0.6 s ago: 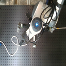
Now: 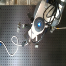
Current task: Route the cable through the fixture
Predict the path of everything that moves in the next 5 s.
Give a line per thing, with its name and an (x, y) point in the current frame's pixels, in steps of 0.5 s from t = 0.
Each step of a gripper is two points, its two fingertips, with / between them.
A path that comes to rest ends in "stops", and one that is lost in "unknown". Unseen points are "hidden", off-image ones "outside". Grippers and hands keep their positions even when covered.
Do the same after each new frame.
white cable: (30, 37) (31, 37) (31, 38) (30, 37) (31, 37) (30, 37) (30, 37) (30, 36) (30, 36) (29, 36) (29, 36)
robot's right gripper: (37, 29)/(37, 29) (37, 30)/(38, 30) (38, 34)/(38, 33) (36, 32)/(36, 32) (39, 30)/(39, 30) (37, 29)/(37, 29) (37, 29)/(38, 29) (38, 29)/(39, 29) (37, 28)/(37, 28) (34, 28)/(35, 28) (36, 29)/(37, 28)

